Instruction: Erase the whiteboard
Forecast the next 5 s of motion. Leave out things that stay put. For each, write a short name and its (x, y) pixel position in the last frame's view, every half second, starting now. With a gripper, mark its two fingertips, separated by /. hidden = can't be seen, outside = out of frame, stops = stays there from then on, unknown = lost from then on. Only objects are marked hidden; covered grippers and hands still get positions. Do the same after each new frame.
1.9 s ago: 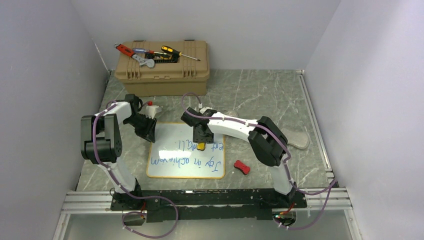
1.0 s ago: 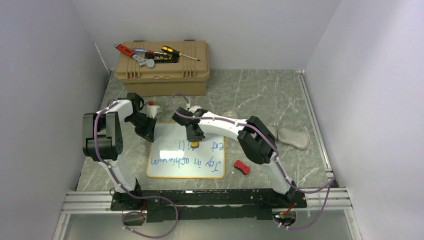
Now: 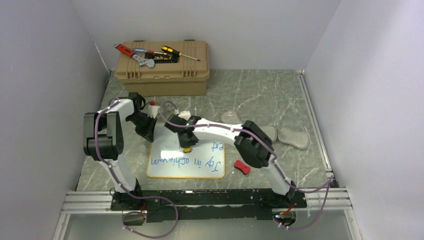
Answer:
yellow bone-shaped eraser: (187, 147) (181, 147) (175, 144) (201, 137) (171, 148) (174, 145) (178, 142) (181, 139) (197, 140) (213, 142) (219, 149)
robot's right gripper: (186, 146)/(189, 145) (192, 146)/(195, 145) (175, 143)/(178, 143) (200, 136)/(203, 136) (169, 147)/(172, 147) (190, 138)/(193, 137) (182, 143)/(185, 143) (181, 139)/(184, 138) (211, 131)/(214, 131) (214, 143)/(217, 143) (213, 149)/(216, 148)

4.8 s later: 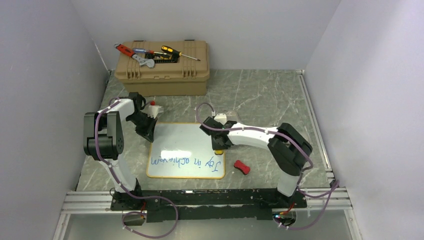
yellow bone-shaped eraser: (219, 149) (220, 149) (212, 146) (219, 145) (216, 155) (206, 163) (202, 167) (191, 164) (186, 161) (186, 159) (194, 162)
robot's right gripper: (218, 148)/(221, 148) (221, 149)/(223, 149) (211, 146)/(214, 145) (219, 143)/(222, 143) (196, 155)/(199, 153) (209, 163)/(212, 162) (185, 168)/(188, 166) (206, 168)/(209, 167) (166, 161)/(168, 160) (176, 159)/(179, 158) (174, 161)/(177, 161)

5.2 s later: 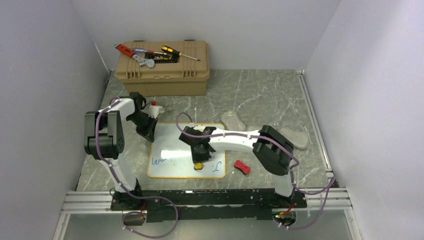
yellow bone-shaped eraser: (198, 163) (220, 170) (231, 173) (223, 171) (222, 169) (214, 163) (189, 161) (181, 166) (175, 166) (181, 164) (172, 167)
robot's right gripper: (198, 163)/(201, 162) (221, 169)/(224, 168) (231, 172)/(234, 172) (220, 169)/(223, 168) (222, 167)/(225, 167) (223, 163)/(226, 162) (187, 161)/(190, 160) (170, 164)/(173, 163) (188, 164)/(191, 163) (163, 167)/(166, 166) (180, 165)/(182, 164)

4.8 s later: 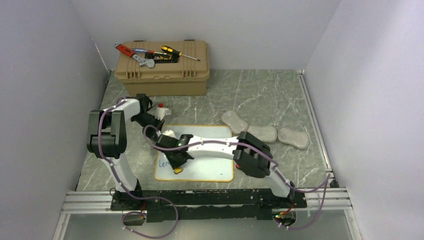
yellow bone-shaped eraser: (176, 167) (162, 166) (174, 166) (209, 165) (241, 163) (255, 162) stops
robot's left gripper: (160, 143)/(160, 143) (160, 143)/(160, 143) (160, 143)/(160, 143) (158, 142)/(160, 143) (155, 135)/(160, 138) (157, 157)/(161, 164) (157, 167)/(160, 176) (167, 171)/(165, 182) (166, 163)/(165, 174) (164, 152)/(165, 162) (179, 168)/(177, 178)
robot's right gripper: (176, 167)/(179, 165) (163, 165)/(166, 163) (175, 168)/(177, 166) (212, 155)/(215, 154) (254, 162)/(258, 163) (243, 143)/(260, 145) (201, 119)/(218, 116) (201, 123)/(216, 119) (203, 124)/(218, 121) stops

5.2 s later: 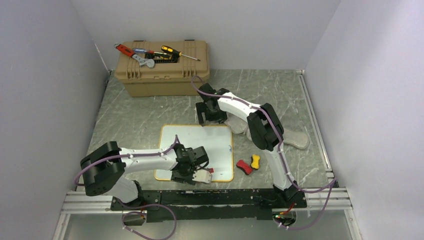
yellow-framed whiteboard: (195, 153) (195, 153) (195, 150) (194, 145) (188, 147) (189, 151) stops
grey sponge pad: (262, 133) (262, 133) (262, 133) (262, 133) hidden (262, 133) (262, 133) (262, 133) (260, 133) (244, 127) (228, 122)
robot's left gripper: (180, 168)/(177, 179) (183, 175)/(180, 186) (175, 163)/(172, 174) (160, 148)/(160, 157) (150, 135)/(152, 144) (146, 121)/(151, 128) (146, 127)/(150, 132) (154, 121)/(158, 126) (148, 102)/(159, 114) (143, 97)/(157, 110) (166, 106)/(175, 120)
robot's right gripper: (204, 125)/(220, 123) (204, 125)/(220, 123) (205, 125)/(220, 123) (208, 131)/(224, 130) (204, 154)/(220, 153) (211, 139)/(228, 139) (229, 114)/(246, 116) (240, 126)/(253, 127) (241, 132)/(250, 133) (246, 132)/(246, 132) (244, 122)/(244, 122)

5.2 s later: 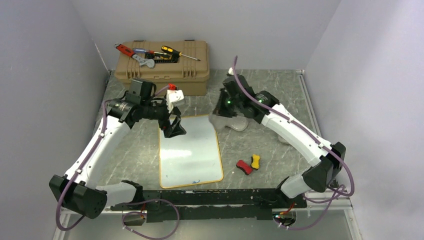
grey sponge pad: (221, 119) (197, 119) (188, 122) (186, 125) (182, 127) (180, 122) (176, 121) (197, 118) (215, 123) (212, 123) (209, 123)
robot's left gripper: (180, 114)/(186, 131) (178, 124)/(184, 141) (175, 123)/(183, 137) (176, 122)/(183, 132) (180, 125)/(180, 125) (175, 121)/(175, 121) (172, 121)/(172, 121) (166, 120)/(172, 128) (153, 131)/(157, 133) (154, 136)/(159, 139) (158, 131)/(159, 131)
robot's right gripper: (215, 112)/(215, 112) (187, 108)/(187, 108) (179, 112)/(179, 112) (178, 113)/(179, 113) (180, 115)/(180, 115) (176, 110)/(188, 117) (173, 112)/(181, 117) (192, 116)/(192, 116) (208, 122)/(208, 122) (197, 123)/(197, 123) (199, 124)/(199, 124)

